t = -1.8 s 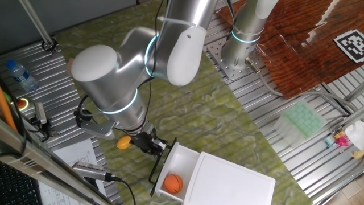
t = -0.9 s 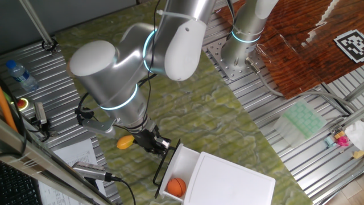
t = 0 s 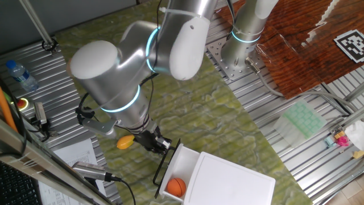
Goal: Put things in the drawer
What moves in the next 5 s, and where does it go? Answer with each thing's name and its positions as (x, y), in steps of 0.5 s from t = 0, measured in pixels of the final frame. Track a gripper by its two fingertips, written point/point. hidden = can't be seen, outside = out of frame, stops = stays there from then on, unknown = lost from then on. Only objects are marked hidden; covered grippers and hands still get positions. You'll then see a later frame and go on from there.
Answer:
gripper: (160, 152)/(160, 152) (150, 150)/(150, 150) (155, 155)/(155, 155) (157, 155)/(157, 155) (160, 157)/(160, 157) stops

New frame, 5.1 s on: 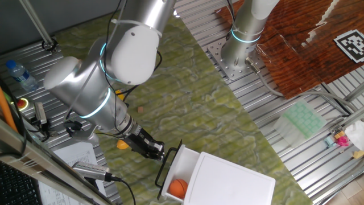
white drawer with black handle: (199, 182) (203, 183) (211, 187) (216, 189) stops
small orange basketball: (179, 188) (183, 190) (191, 193) hidden hidden hidden hidden hidden hidden hidden hidden
gripper: (163, 159)/(163, 159) (167, 162)/(167, 162) (174, 167)/(174, 167) (178, 170)/(178, 170) (179, 171)/(179, 171) (178, 170)/(178, 170) (167, 161)/(167, 161) (154, 139)/(154, 139) (145, 122)/(145, 122) (140, 111)/(140, 111) (139, 110)/(139, 110)

